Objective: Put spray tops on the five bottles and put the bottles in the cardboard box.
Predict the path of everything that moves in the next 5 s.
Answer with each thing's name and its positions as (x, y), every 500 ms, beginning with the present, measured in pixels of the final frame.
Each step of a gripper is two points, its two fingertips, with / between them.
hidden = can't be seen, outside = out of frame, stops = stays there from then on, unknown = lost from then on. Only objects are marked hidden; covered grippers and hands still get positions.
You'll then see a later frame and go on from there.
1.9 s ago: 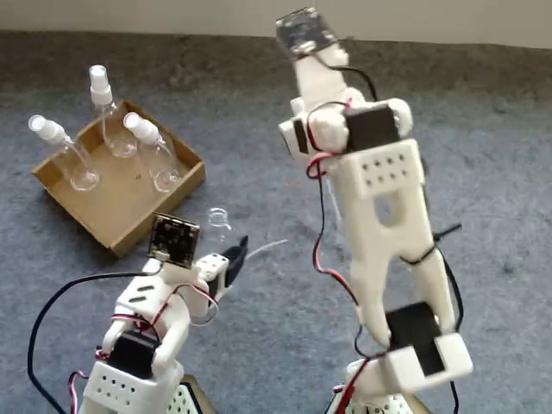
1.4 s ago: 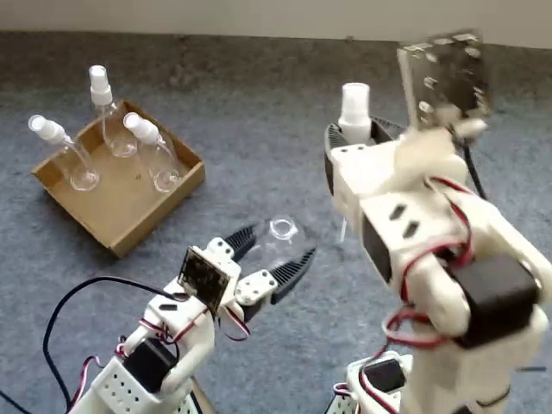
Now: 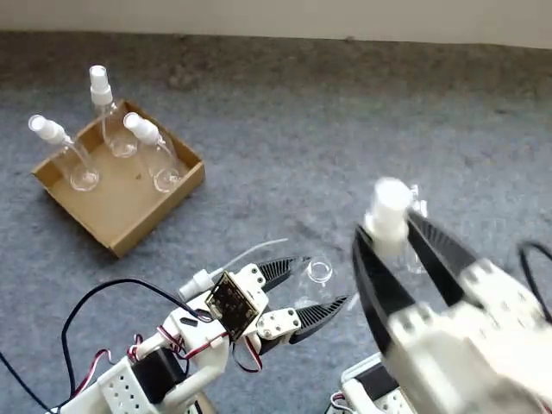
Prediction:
white spray top with tube: (385, 228) (342, 199) (331, 187) (332, 175) (340, 168) (351, 167) (368, 163) (387, 164) (391, 169) (383, 162) (361, 165)
left gripper: (304, 257)/(348, 296) (302, 258)/(341, 306) (304, 258)/(340, 306) (306, 258)/(342, 303) (307, 258)/(344, 300) stops
right gripper: (359, 225)/(406, 212) (321, 196)/(359, 183) (310, 184)/(346, 171) (310, 170)/(346, 156) (318, 162)/(355, 150) (330, 159)/(366, 151) (347, 154)/(384, 147) (366, 153)/(404, 146) (371, 158)/(407, 156) (366, 148)/(401, 150) (344, 154)/(377, 153)

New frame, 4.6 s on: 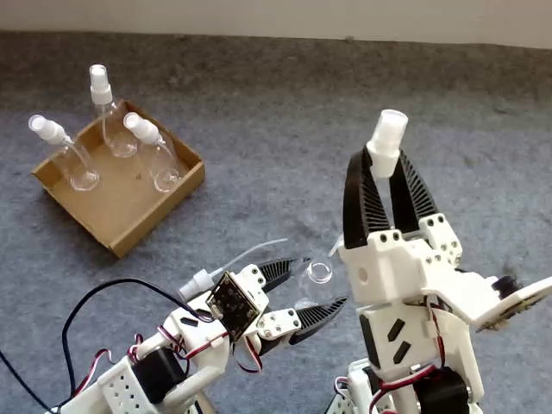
clear plastic bottle: (313, 285) (313, 285) (311, 285) (304, 276) (302, 274) (298, 269) (288, 255) (277, 238) (263, 209) (262, 191) (271, 173)
white spray top with tube: (382, 160) (356, 166) (348, 185) (329, 203) (323, 228) (315, 244) (300, 229) (284, 213) (265, 198) (272, 163) (285, 141)
left gripper: (308, 258)/(348, 297) (308, 258)/(346, 298) (306, 258)/(340, 306) (298, 251)/(334, 296) (296, 249)/(333, 293) (291, 245)/(331, 286) (274, 231)/(323, 263) (259, 213)/(314, 239) (248, 179)/(300, 207) (252, 153)/(302, 181) (261, 138)/(311, 166)
right gripper: (365, 147)/(399, 149) (339, 156)/(371, 154) (332, 177)/(363, 176) (311, 198)/(342, 192) (318, 209)/(362, 195) (325, 217)/(375, 198) (339, 212)/(364, 203) (343, 210)/(348, 209) (304, 223)/(310, 222) (302, 229)/(307, 227) (301, 207)/(306, 205)

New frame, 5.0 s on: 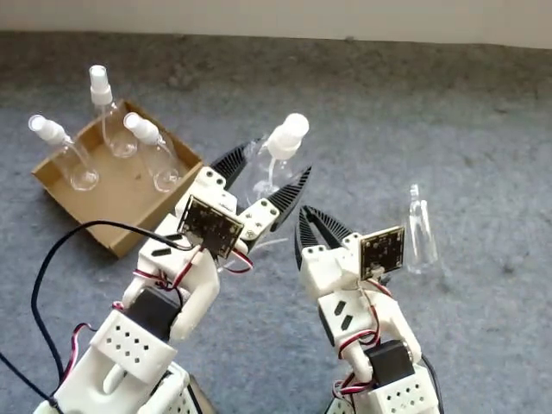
clear plastic bottle: (271, 173) (277, 167) (283, 170) (288, 177) (291, 181) (293, 182) (286, 180) (244, 166) (184, 169) (128, 185) (109, 179)
white spray top with tube: (285, 141) (291, 136) (289, 143) (285, 153) (281, 161) (278, 166) (268, 165) (230, 142) (168, 143) (109, 160) (92, 154)
left gripper: (261, 138)/(311, 166) (268, 132)/(316, 161) (270, 140)/(322, 164) (270, 151)/(327, 170) (271, 158)/(330, 174) (271, 160)/(330, 174) (262, 159)/(322, 171) (221, 150)/(281, 154) (158, 156)/(217, 154) (95, 172)/(153, 164) (82, 167)/(137, 158)
right gripper: (301, 207)/(306, 205) (277, 221)/(283, 218) (279, 221)/(286, 217) (288, 216)/(295, 212) (297, 212)/(304, 209) (306, 210)/(313, 207) (314, 208)/(320, 207) (313, 211)/(319, 209) (313, 212)/(319, 211) stops

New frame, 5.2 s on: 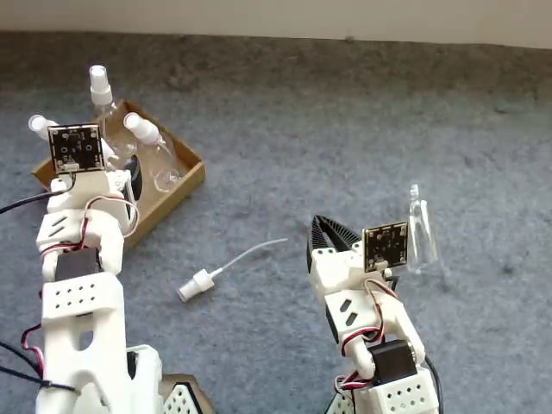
clear plastic bottle: (105, 175) (103, 177) (106, 179) (106, 178) (112, 176) (111, 172) (110, 167) (110, 165) (112, 168) (113, 166) (115, 163)
white spray top with tube: (90, 149) (89, 151) (92, 154) (92, 151) (97, 149) (96, 145) (95, 140) (95, 138) (98, 140) (99, 138) (104, 133)
left gripper: (81, 163)/(135, 154) (79, 166)/(129, 158) (83, 167)/(131, 160) (83, 165)/(131, 157) (89, 162)/(137, 155) (88, 158)/(136, 151) (86, 153)/(134, 145) (86, 151)/(133, 143) (89, 155)/(135, 147) stops

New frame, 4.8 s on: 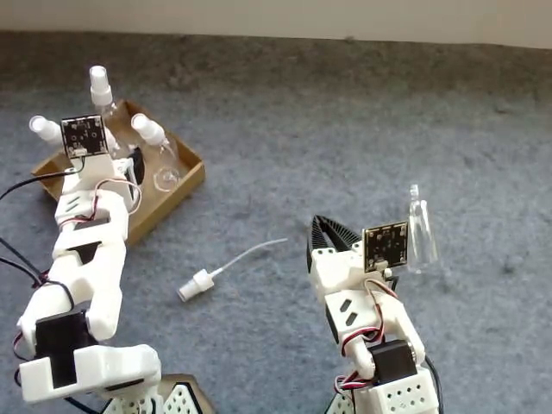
clear plastic bottle: (114, 165) (115, 158) (112, 146) (113, 144) (109, 145) (109, 145) (108, 146) (107, 146) (105, 146) (110, 155) (110, 176)
white spray top with tube: (101, 136) (104, 124) (100, 106) (103, 104) (99, 104) (98, 105) (97, 105) (95, 105) (93, 105) (96, 113) (99, 132)
left gripper: (90, 154)/(138, 147) (89, 153)/(139, 146) (84, 148)/(136, 137) (86, 148)/(138, 140) (81, 149)/(134, 141) (80, 150)/(133, 141) (80, 151)/(132, 140) (79, 151)/(130, 140) (76, 152)/(128, 141) (79, 158)/(130, 149) (72, 155)/(124, 144)

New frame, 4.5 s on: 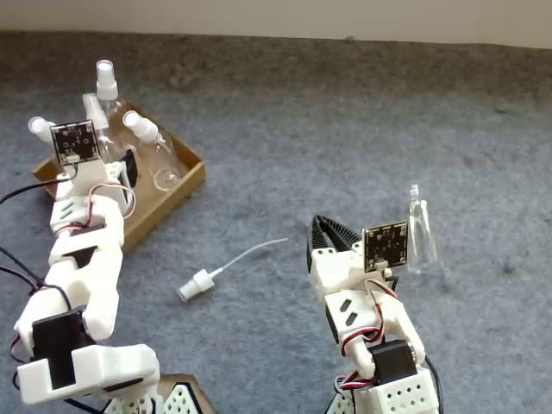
clear plastic bottle: (110, 155) (110, 177) (110, 199) stops
white spray top with tube: (96, 114) (99, 134) (103, 154) stops
clear plastic bottle: (420, 232) (420, 232) (420, 232) (420, 232) (420, 232) (420, 232) (420, 232) (420, 232) (414, 234) (406, 237) (403, 237)
left gripper: (79, 159)/(130, 149) (71, 155)/(124, 144) (63, 151)/(117, 138) (78, 181)/(138, 170) (103, 217)/(164, 213) (144, 263)/(198, 271) (167, 267)/(221, 279) (170, 268)/(224, 280) (176, 268)/(229, 280) (182, 268)/(235, 280) (187, 266)/(240, 277)
right gripper: (314, 216)/(319, 215) (314, 216)/(319, 215) (314, 216)/(319, 215) (314, 216)/(319, 215) (319, 214)/(325, 214) (333, 211)/(338, 211) (412, 210)/(417, 211) (440, 202)/(445, 203) (436, 209)/(450, 212) (424, 220)/(449, 225) (414, 225)/(449, 231)

